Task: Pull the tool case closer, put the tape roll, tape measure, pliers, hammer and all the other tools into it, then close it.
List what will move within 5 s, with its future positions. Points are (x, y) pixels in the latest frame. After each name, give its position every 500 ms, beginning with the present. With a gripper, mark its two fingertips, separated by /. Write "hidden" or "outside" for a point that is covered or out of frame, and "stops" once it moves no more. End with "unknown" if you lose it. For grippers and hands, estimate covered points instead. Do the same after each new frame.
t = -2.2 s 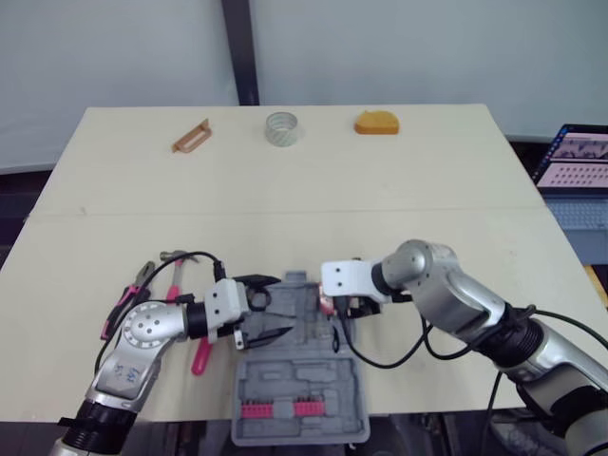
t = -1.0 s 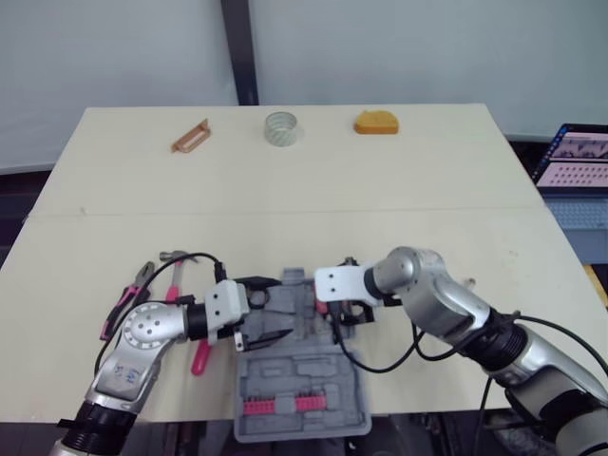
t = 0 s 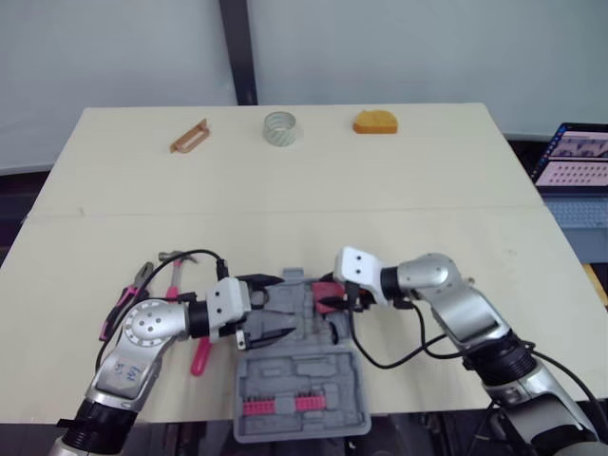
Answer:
pink and black pliers: (130, 302) (130, 302) (130, 303) (130, 305) (130, 305) (130, 305) (129, 305) (128, 306) (126, 307) (122, 309) (120, 312)
left gripper: (285, 279)/(296, 329) (284, 280)/(295, 329) (282, 281)/(294, 329) (253, 281)/(268, 325) (181, 281)/(207, 316) (37, 315)/(80, 329) (27, 322)/(71, 331) (71, 306)/(113, 314) (116, 289)/(154, 297) (114, 297)/(153, 304) (109, 300)/(149, 307)
right gripper: (319, 278)/(317, 301) (324, 282)/(321, 304) (323, 283)/(320, 304) (347, 282)/(339, 304) (409, 278)/(392, 310) (501, 297)/(472, 313) (478, 292)/(452, 311) (404, 266)/(386, 296) (329, 240)/(320, 282) stops

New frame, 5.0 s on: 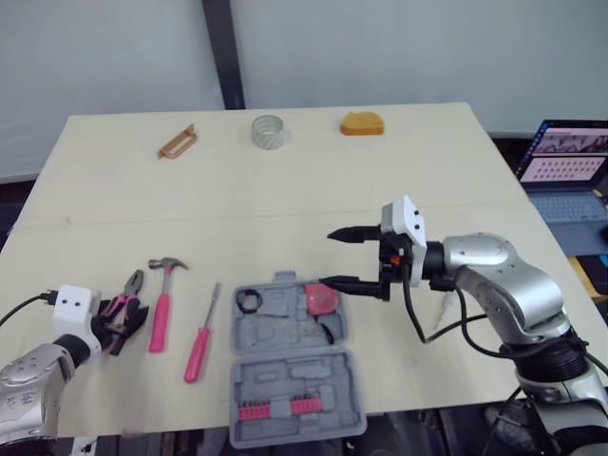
pink and black pliers: (120, 312) (114, 314) (114, 301) (185, 242) (250, 256) (258, 261) (266, 266) (269, 281) (273, 295) (274, 307) (274, 317)
clear tester screwdriver: (448, 301) (447, 300) (446, 299) (443, 297) stops
left gripper: (109, 300)/(149, 307) (112, 304)/(135, 303) (113, 290)/(134, 293) (194, 228)/(204, 248) (258, 242)/(264, 268) (267, 248)/(273, 272) (266, 253)/(272, 280) (236, 266)/(243, 302) (206, 278)/(214, 324) (197, 288)/(205, 337) (193, 299)/(202, 348)
right gripper: (327, 237)/(318, 280) (325, 235)/(317, 280) (311, 225)/(307, 275) (288, 212)/(290, 264) (285, 234)/(290, 280) (283, 240)/(287, 280) (283, 253)/(286, 275) (289, 268)/(291, 286) (295, 283)/(296, 298) (296, 295)/(297, 309) (295, 306)/(297, 319)

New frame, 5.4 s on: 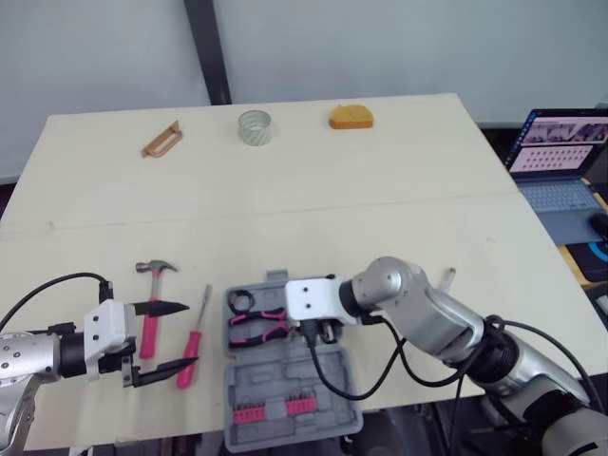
left gripper: (190, 307)/(199, 357) (191, 304)/(200, 353) (190, 303)/(200, 352) (193, 302)/(203, 351) (206, 302)/(214, 352) (210, 301)/(218, 351) (209, 301)/(218, 350) (211, 300)/(219, 350) (214, 299)/(223, 347) (215, 298)/(224, 346) (188, 294)/(205, 335)
right gripper: (295, 315)/(296, 328) (292, 318)/(294, 330) (292, 315)/(294, 332) (281, 302)/(283, 335) (253, 298)/(255, 317) (255, 315)/(257, 319) (244, 319)/(246, 322) (246, 321)/(248, 324) (248, 320)/(250, 323) (248, 321)/(250, 324) (313, 295)/(307, 313)

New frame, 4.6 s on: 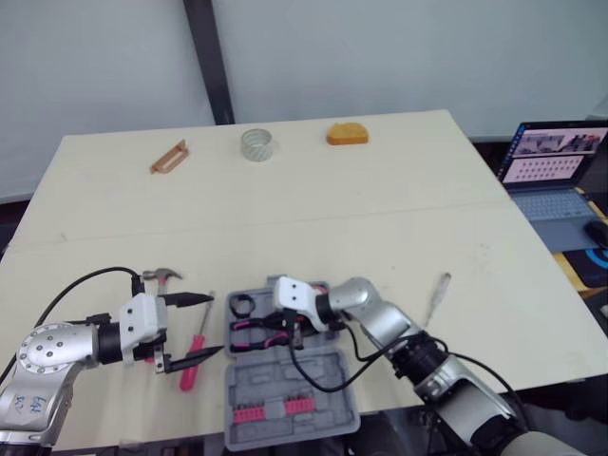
grey tool case: (288, 364) (291, 363) (294, 362) (294, 362) (295, 362) (300, 360) (300, 360) (300, 360) (301, 359) stops
pink tape measure: (314, 300) (318, 299) (320, 298) (320, 298) (322, 298) (329, 299) (329, 299) (328, 298) (329, 298) stops
pink and black pliers: (275, 333) (278, 331) (280, 330) (280, 330) (282, 329) (289, 329) (289, 329) (288, 329) (290, 328) stops
black tape roll: (242, 305) (246, 303) (248, 301) (248, 301) (250, 301) (257, 299) (256, 299) (256, 299) (257, 298) (260, 297) (262, 295)
clear tester screwdriver: (437, 300) (443, 299) (446, 298) (446, 298) (447, 299) (455, 304) (456, 304) (454, 304) (456, 304) stops
left gripper: (215, 298)/(224, 346) (181, 293)/(200, 333) (116, 306)/(147, 334) (47, 327)/(88, 344) (47, 322)/(89, 339) (62, 318)/(102, 336) (83, 316)/(118, 333) (181, 323)/(192, 337) (216, 335)/(221, 344) (236, 348)/(239, 352) (249, 346)/(251, 349)
right gripper: (248, 321)/(250, 324) (329, 288)/(321, 310) (424, 281)/(404, 308) (499, 297)/(471, 313) (511, 290)/(481, 304) (506, 288)/(476, 302) (489, 293)/(463, 307) (409, 309)/(400, 325) (378, 325)/(375, 336) (360, 341)/(359, 345) (352, 342)/(351, 345)

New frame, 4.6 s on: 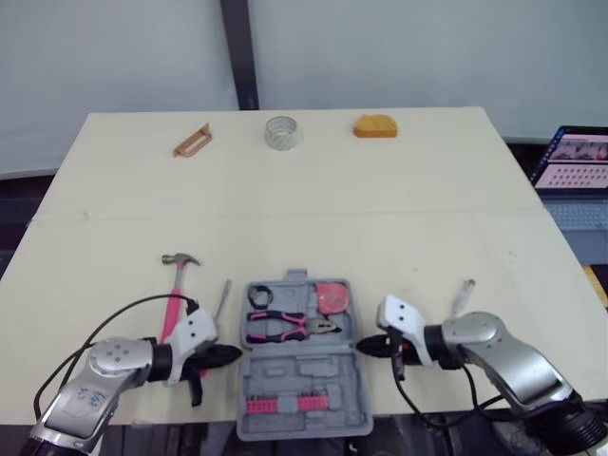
grey tool case: (302, 357) (303, 355) (306, 343) (309, 328) (309, 326) stops
pink tape measure: (332, 298) (333, 296) (337, 289) (336, 275) stops
pink and black pliers: (293, 327) (294, 325) (297, 314) (298, 300) stops
black tape roll: (260, 296) (262, 294) (267, 284) (267, 274) (268, 271) stops
left gripper: (240, 351)/(242, 353) (251, 345)/(253, 348) (256, 333)/(257, 334) (258, 319)/(260, 321) (259, 317)/(261, 319) (260, 315)/(262, 317) (260, 313)/(262, 314) (260, 313)/(262, 314) (255, 311)/(257, 313) (234, 302)/(236, 305) (146, 302)/(165, 310)
right gripper: (356, 344)/(355, 347) (351, 342)/(350, 345) (353, 333)/(352, 335) (353, 315)/(352, 317) (354, 314)/(353, 316) (354, 313)/(353, 315) (354, 312)/(353, 313) (354, 313)/(353, 315) (357, 313)/(356, 315) (378, 306)/(377, 307) (455, 296)/(444, 302)

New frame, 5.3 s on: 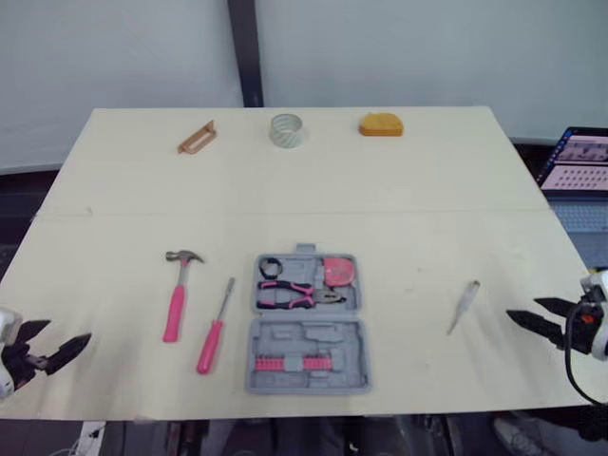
clear tester screwdriver: (464, 306) (461, 305) (466, 307) (463, 306) (463, 305) (460, 303) (438, 291) (378, 287) (322, 321) (292, 328) (286, 324)
left gripper: (51, 321)/(92, 333) (60, 313)/(100, 327) (164, 267)/(189, 297) (307, 261)/(311, 311) (344, 257)/(348, 307) (344, 258)/(348, 310) (320, 260)/(325, 310) (265, 277)/(275, 325) (226, 310)/(239, 360) (208, 319)/(224, 369) (209, 313)/(224, 363)
right gripper: (533, 299)/(505, 312) (534, 298)/(505, 308) (505, 290)/(472, 296) (486, 290)/(456, 288) (473, 300)/(445, 301) (465, 305)/(456, 306) (442, 293)/(435, 295) (383, 286)/(379, 292) (327, 318)/(325, 326) (297, 324)/(296, 332) (290, 320)/(289, 328)

